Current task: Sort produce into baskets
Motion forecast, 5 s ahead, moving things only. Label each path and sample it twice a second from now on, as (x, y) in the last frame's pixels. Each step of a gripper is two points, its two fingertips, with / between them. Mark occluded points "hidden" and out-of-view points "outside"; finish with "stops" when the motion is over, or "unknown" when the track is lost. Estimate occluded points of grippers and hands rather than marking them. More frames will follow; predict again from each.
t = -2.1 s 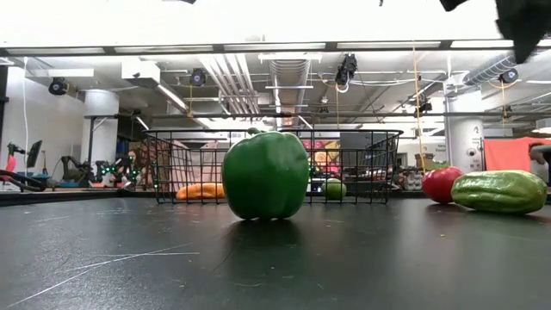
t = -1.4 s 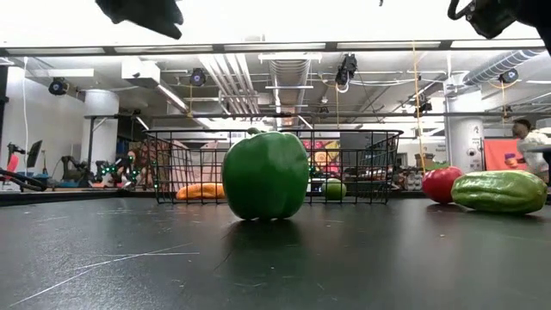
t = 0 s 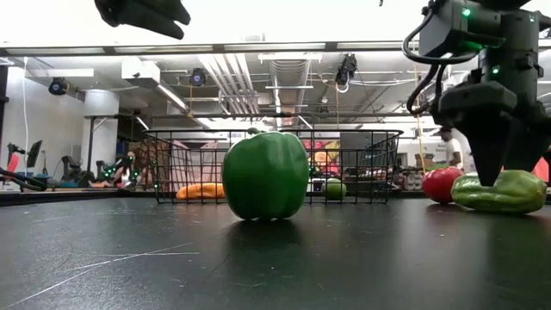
light green gourd: (499, 191) (494, 192) (424, 136) (325, 21) (292, 22) (290, 24) (288, 26) (259, 48) (215, 83) (210, 121) (205, 146)
left gripper: (189, 24)/(182, 38) (191, 22)/(184, 37) outside (228, 2)/(215, 0) (244, 12)/(241, 0) (269, 6)/(270, 0) (272, 5)/(276, 0) (254, 24)/(253, 23) (226, 58)/(215, 62) (226, 102)/(214, 102) (225, 128)/(213, 126)
right gripper: (486, 186)/(515, 184) (486, 197)/(510, 191) (419, 134)/(439, 131) (325, 14)/(336, 26) (288, 15)/(303, 28) (287, 18)/(301, 29) (294, 13)/(306, 31) (300, 8)/(310, 19) (305, 9)/(314, 0) (304, 17)/(316, 0) (306, 21)/(319, 0)

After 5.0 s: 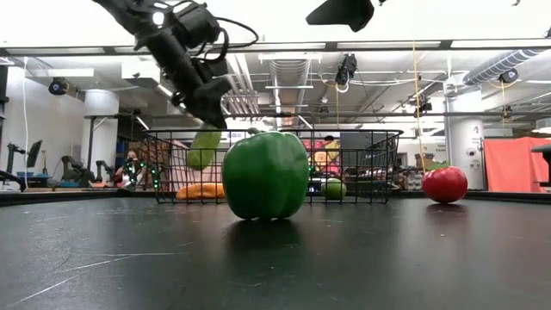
light green gourd: (205, 146) (202, 156) (202, 170) (207, 177) (211, 185) stops
left gripper: (225, 128)/(213, 126) (224, 145)/(213, 139) (226, 147)/(209, 139) (226, 103)/(214, 103) (227, 59)/(219, 66) (223, 30)/(215, 41) outside (188, 3)/(184, 7) stops
right gripper: (306, 21)/(319, 0) (312, 30)/(322, 1) (312, 30)/(322, 1) (329, 36)/(336, 32) (347, 41)/(350, 63) (402, 79)/(402, 90) (468, 111)/(466, 98) (476, 116)/(481, 112) (455, 138)/(462, 133) (442, 159)/(451, 153) (443, 178)/(453, 171)

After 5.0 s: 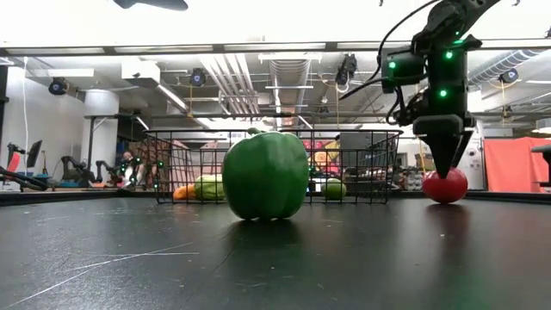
red apple: (444, 185) (444, 185) (438, 169) (404, 113) (373, 129) (342, 145) (324, 159) (325, 167) (325, 172) (325, 182) (322, 183)
right gripper: (443, 178)/(453, 171) (440, 183)/(451, 176) (435, 168)/(446, 161) (400, 111)/(415, 107) (369, 126)/(384, 124) (337, 142)/(353, 140) (320, 156)/(335, 155) (320, 164)/(336, 161) (320, 165)/(336, 163) (316, 155)/(332, 156) (304, 92)/(316, 103)

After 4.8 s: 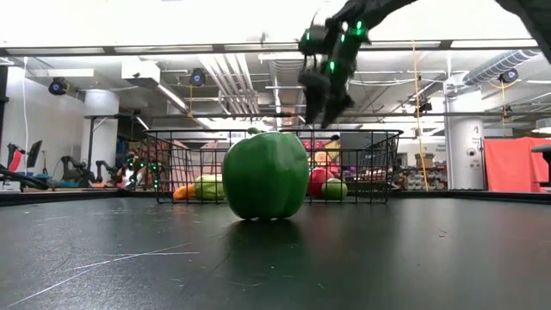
green bell pepper: (265, 175) (265, 175) (265, 175) (265, 175) (265, 175) (265, 175) (265, 175) (265, 175) (264, 177) (265, 154) (268, 57)
left gripper: outside outside outside outside (208, 16)/(202, 25) (259, 62)/(238, 74) (269, 101)/(248, 110) (269, 132)/(254, 138) (267, 133)/(257, 139) (266, 110)/(260, 115) (261, 15)/(255, 21)
right gripper: (308, 124)/(324, 128) (299, 43)/(306, 65) (340, 30)/(335, 61) (443, 3)/(414, 78) (499, 57)/(465, 98) (444, 15)/(412, 65) (446, 30)/(414, 76) (447, 40)/(414, 84) (445, 37)/(413, 81) stops

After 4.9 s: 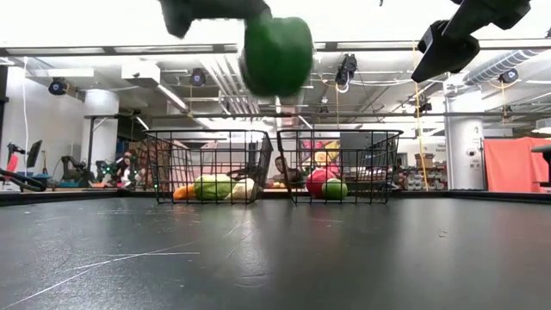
green bell pepper: (276, 56) (232, 59) (237, 95) (242, 130) (246, 165) (246, 172) (245, 178) stops
left gripper: (269, 11)/(262, 17) (232, 33)/(226, 36) (238, 71)/(233, 74) (245, 110)/(239, 113) (251, 149)/(245, 151) (249, 144)/(241, 145) (247, 140)/(238, 139) (245, 77)/(236, 81) (223, 22)/(217, 29) (207, 4)/(203, 11) (207, 3)/(203, 10)
right gripper: (443, 35)/(412, 80) (438, 36)/(409, 79) (435, 36)/(407, 79) (431, 37)/(404, 78) (428, 37)/(402, 77) (425, 37)/(400, 76) (422, 38)/(399, 74) (426, 24)/(404, 66) (491, 37)/(445, 77) outside outside

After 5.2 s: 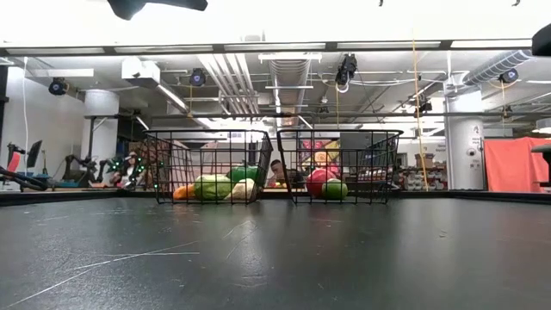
yellow mango: hidden hidden hidden (548, 170) (407, 78) (334, 64) (342, 114) (345, 143) (341, 151) (336, 156) (334, 159)
left gripper: (208, 3)/(203, 10) (208, 3)/(203, 10) (208, 4)/(204, 11) (209, 4)/(205, 12) (217, 9)/(210, 22) (205, 4)/(201, 12) (197, 2)/(193, 10) (193, 2)/(190, 10) (193, 3)/(189, 11) (192, 5)/(185, 15) (191, 7)/(182, 19)
right gripper: outside outside outside outside (430, 79)/(413, 71) (342, 65)/(339, 57) (340, 116)/(352, 109) (340, 146)/(356, 140) (335, 154)/(351, 148) (337, 160)/(344, 153) (342, 163)/(337, 155)

